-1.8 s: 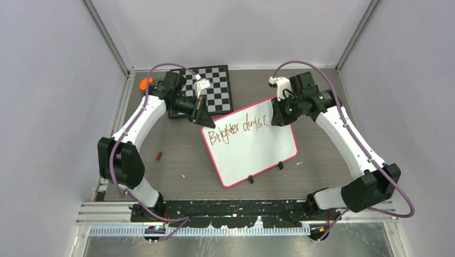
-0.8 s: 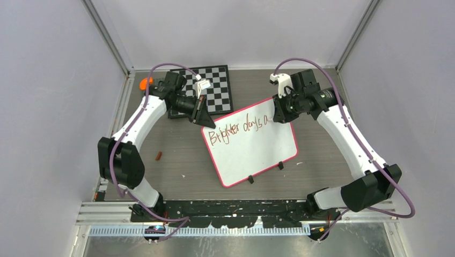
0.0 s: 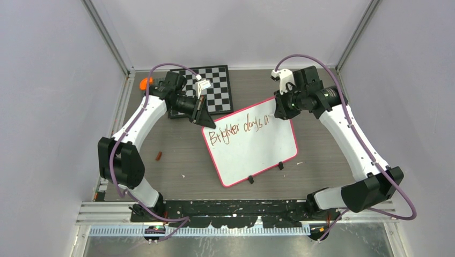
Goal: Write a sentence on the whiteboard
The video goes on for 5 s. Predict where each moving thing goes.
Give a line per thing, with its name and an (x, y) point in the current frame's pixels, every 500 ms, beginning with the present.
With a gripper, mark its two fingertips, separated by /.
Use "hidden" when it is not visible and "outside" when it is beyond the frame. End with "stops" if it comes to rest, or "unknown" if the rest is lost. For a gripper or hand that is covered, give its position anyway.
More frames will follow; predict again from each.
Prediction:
white marker pen: (280, 116) (281, 119) (282, 121) (283, 119) (284, 119) (284, 119) (284, 117) (283, 116) (284, 122) (276, 125) (263, 136)
robot's right gripper: (277, 115)/(279, 114) (278, 123)/(280, 122) (278, 118)/(280, 117) (280, 117)/(282, 116) (280, 118)/(282, 117) (282, 117)/(284, 116) (281, 113)/(283, 112) (279, 117)/(281, 116) (282, 121)/(284, 120) (283, 116)/(285, 115) (257, 140)/(258, 138)

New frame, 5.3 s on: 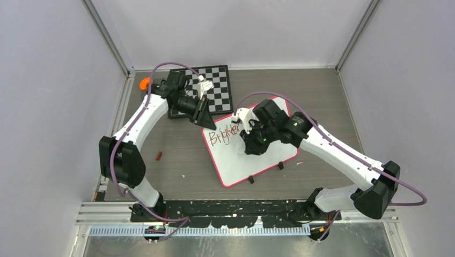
white marker pen: (250, 150) (243, 153) (243, 152) (245, 158) (246, 161) (246, 159) (248, 157) (251, 158) (256, 152) (255, 156) (256, 157)
robot's right gripper: (247, 151)/(248, 150) (240, 153)/(241, 150) (240, 151)/(241, 149) (243, 159)/(244, 157) (243, 161)/(244, 159) (243, 157)/(244, 155) (246, 156)/(247, 154) (248, 157)/(249, 155) (253, 151)/(254, 149) (250, 152)/(251, 150) (255, 157)/(256, 155)

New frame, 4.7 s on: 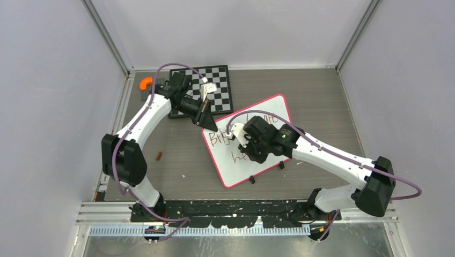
white marker pen: (254, 158) (258, 157) (259, 154) (259, 152) (261, 155) (262, 152) (264, 151) (266, 150) stops
robot's right gripper: (252, 157)/(253, 155) (256, 156)/(257, 154) (256, 153)/(257, 151) (255, 149)/(256, 147) (259, 155)/(260, 153) (260, 151)/(261, 149) (260, 151)/(262, 149) (265, 149)/(266, 147) (265, 146)/(266, 144) (260, 148)/(262, 146) (266, 154)/(267, 152)

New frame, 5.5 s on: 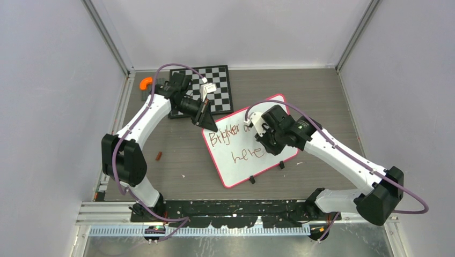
white marker pen: (272, 150) (274, 149) (266, 145) (259, 143) (255, 141) (255, 141) (255, 140) (256, 137) (257, 129) (252, 137) (250, 140)
red marker cap: (159, 155) (159, 155) (159, 155) (159, 155) (159, 155) (159, 155) hidden (168, 147) (195, 128) (218, 140) (227, 143)
robot's left gripper: (218, 130)/(218, 130) (218, 130)/(218, 130) (217, 127)/(220, 130) (171, 95)/(181, 100) (150, 147)/(158, 148) (151, 156)/(158, 159) (155, 156)/(158, 158) (162, 147)/(162, 148) (189, 121)/(190, 121) (217, 143)/(217, 144) (224, 143)/(224, 144)
robot's right gripper: (269, 150)/(270, 148) (271, 148)/(273, 147) (262, 146)/(263, 144) (256, 144)/(258, 142) (256, 140)/(257, 139) (255, 141)/(256, 140) (255, 139)/(256, 138) (256, 135)/(257, 134) (256, 126)/(257, 125) (253, 138)/(254, 138) (250, 139)/(251, 139)

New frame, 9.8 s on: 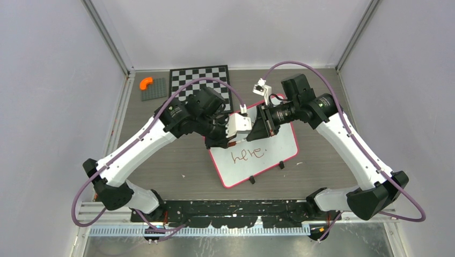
white marker pen: (247, 139) (246, 139) (245, 140) (245, 137) (245, 129) (242, 129) (241, 127) (218, 111) (171, 109) (160, 143) (161, 148)
red marker cap: (232, 144) (235, 143) (234, 143) (234, 141) (234, 132) (232, 131) hidden (229, 125) hidden hidden (154, 158)
robot's left gripper: (228, 145)/(228, 146) (232, 144)/(232, 145) (231, 144)/(232, 145) (231, 145)/(231, 147) (225, 124)/(229, 137) (237, 134)/(237, 135) (236, 136)/(236, 136) (218, 114)/(219, 115) (155, 119)/(156, 119) (152, 151)/(154, 151) (152, 155)/(156, 156)
robot's right gripper: (248, 139)/(248, 138) (245, 139)/(246, 138) (244, 139)/(245, 138) (245, 140)/(245, 139) (248, 127)/(249, 127) (244, 128)/(244, 128) (240, 131)/(241, 130) (249, 107)/(254, 108) (279, 106)/(289, 106) (295, 123)/(308, 123) (297, 125)/(311, 125)

